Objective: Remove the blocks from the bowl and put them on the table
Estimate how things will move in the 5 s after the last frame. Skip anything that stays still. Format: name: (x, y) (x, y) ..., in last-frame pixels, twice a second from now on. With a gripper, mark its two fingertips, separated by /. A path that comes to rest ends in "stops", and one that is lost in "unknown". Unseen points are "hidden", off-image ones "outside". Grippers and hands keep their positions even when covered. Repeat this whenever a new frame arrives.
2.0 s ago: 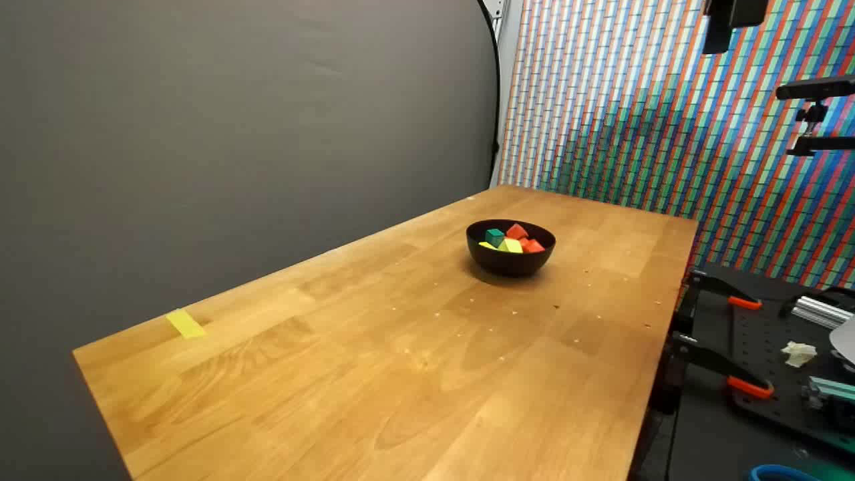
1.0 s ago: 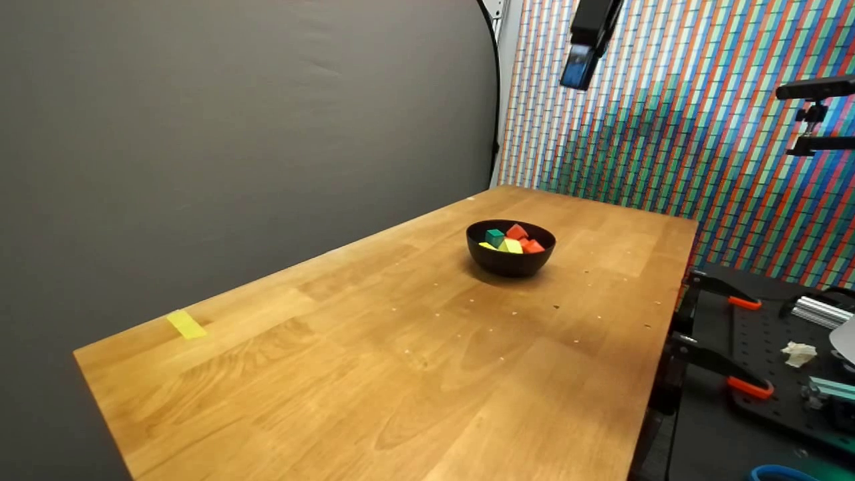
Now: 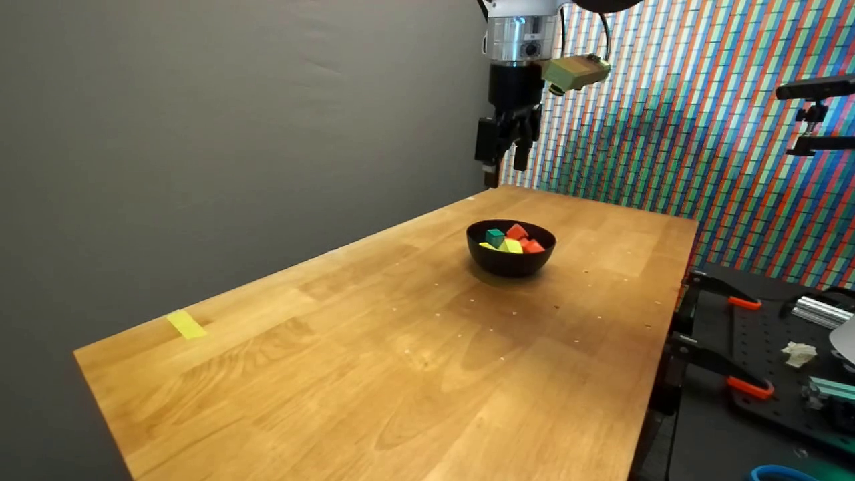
green cube: (494, 238) (494, 238) (494, 238) (493, 239) (492, 238) (492, 239) (492, 239) (493, 239) (494, 238) (490, 227) (460, 230)
gripper: (517, 170)/(492, 186) (539, 188)/(510, 200) (526, 215)/(496, 226) (501, 234)/(475, 242) (496, 242)/(488, 245) (494, 235)/(492, 236) (504, 220)/(484, 225) (515, 229)/(486, 238) (496, 241)/(485, 244) (494, 224)/(484, 228) (461, 227)/(451, 234)

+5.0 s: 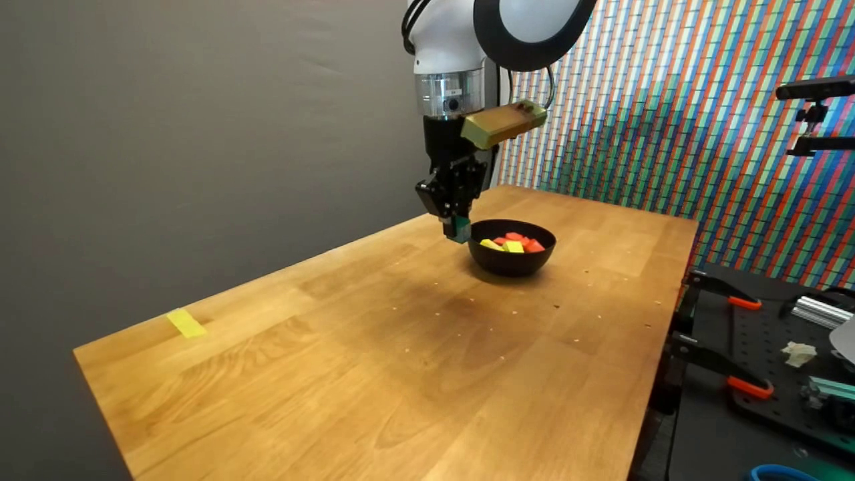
green cube: (460, 230) (450, 263) (465, 292) (470, 299) stops
yellow cube: (513, 250) (513, 250) (513, 250) (513, 250) (513, 250) (513, 250) (512, 250) (511, 251) (510, 251) (507, 251) (496, 243)
gripper: (461, 227)/(451, 234) (449, 263)/(437, 269) (462, 288)/(445, 297) (482, 234)/(444, 249) (521, 206)/(489, 216) (529, 230)/(503, 242) (526, 241)/(508, 249) (509, 250)/(503, 253) (517, 245)/(500, 253) (529, 242)/(499, 259) (514, 253)/(499, 262)

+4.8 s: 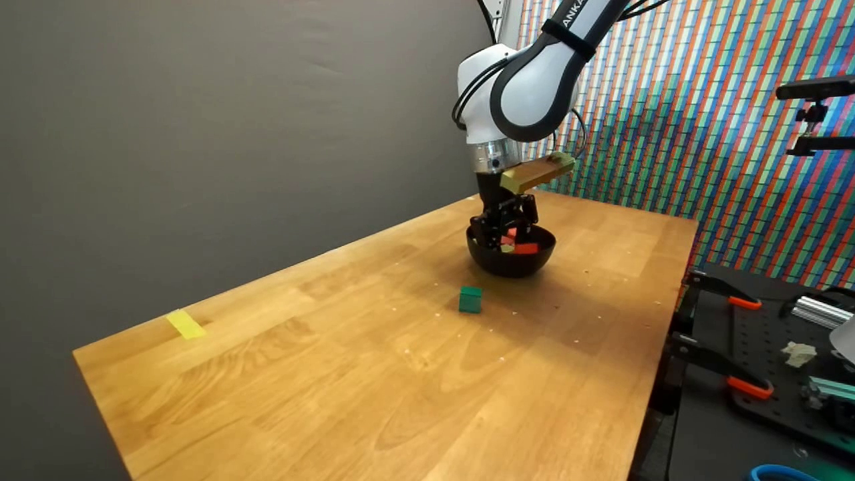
yellow cube: (505, 250) (482, 232) (459, 214) (433, 200) (398, 243) (373, 261) (361, 270) stops
gripper: (521, 250)/(499, 263) (510, 253)/(497, 262) (489, 198)/(475, 207) (438, 200)/(421, 206) (405, 243)/(387, 249) (407, 243)/(377, 253) (472, 184)/(437, 199) (527, 196)/(491, 207) (537, 229)/(506, 232) (533, 236)/(501, 235) (533, 236)/(504, 233)

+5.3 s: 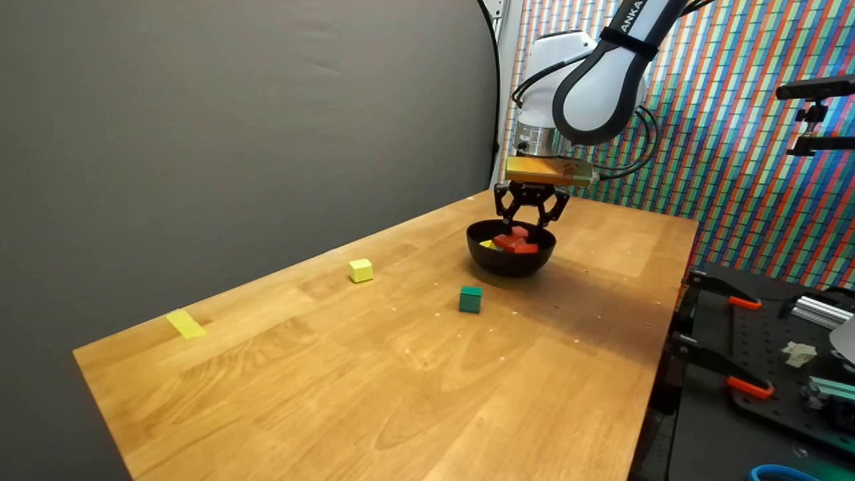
orange cylinder block: (520, 234) (538, 215) (556, 196) (573, 181) (573, 207) (576, 225) (580, 235) (577, 251) stops
gripper: (536, 236)/(509, 234) (528, 235)/(510, 233) (539, 189)/(521, 189) (586, 179)/(567, 180) (583, 220)/(565, 218) (591, 222)/(574, 220) (593, 224)/(574, 225) (580, 193)/(540, 197) (537, 179)/(504, 180) (526, 183)/(492, 189) (522, 184)/(495, 196)

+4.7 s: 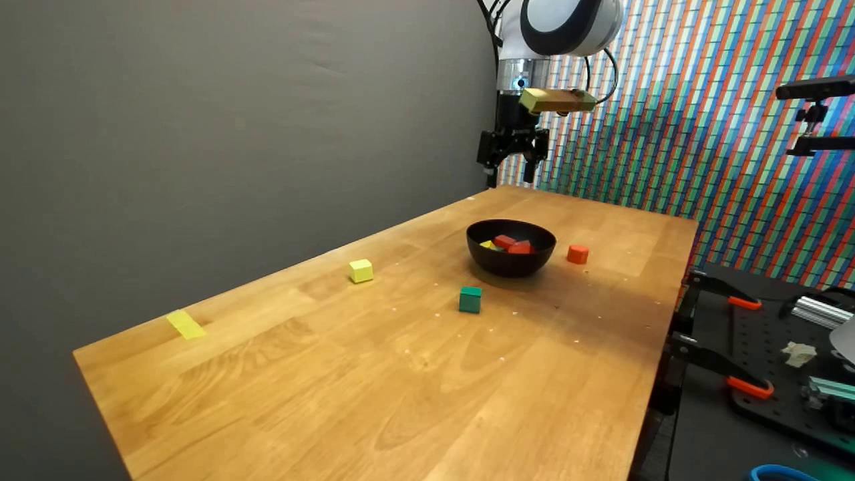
red rectangular block: (505, 242) (505, 242) (505, 242) (507, 242) (508, 242) (506, 240) (502, 233) (497, 225) (492, 216) (485, 219) (482, 222)
gripper: (527, 182)/(493, 188) (520, 190)/(495, 203) (523, 206)/(503, 220) (512, 222)/(496, 238) (517, 235)/(500, 247) (512, 244)/(505, 248) (499, 227)/(492, 231) (504, 175)/(493, 177) (503, 203)/(491, 206) (492, 212)/(466, 218) (494, 179)/(462, 188)

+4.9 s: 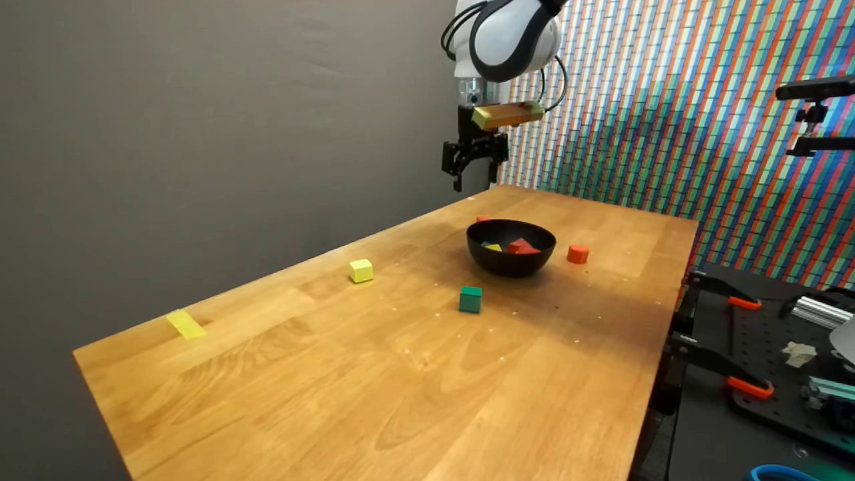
large red cube: (525, 253) (525, 253) (525, 253) (525, 253) (525, 253) (526, 253) (527, 251) (520, 237) (478, 209) (424, 218) (425, 236)
red triangular block: (518, 247) (518, 247) (518, 247) (518, 247) (517, 249) (515, 249) (510, 247) (499, 241) stops
gripper: (491, 183)/(459, 192) (501, 174)/(474, 185) (510, 206)/(498, 219) (526, 230)/(520, 241) (526, 241)/(520, 252) (522, 252)/(514, 265) (525, 260)/(517, 271) (522, 244)/(512, 256) (486, 208)/(467, 217) (426, 215)/(402, 222) (431, 233)/(408, 245)

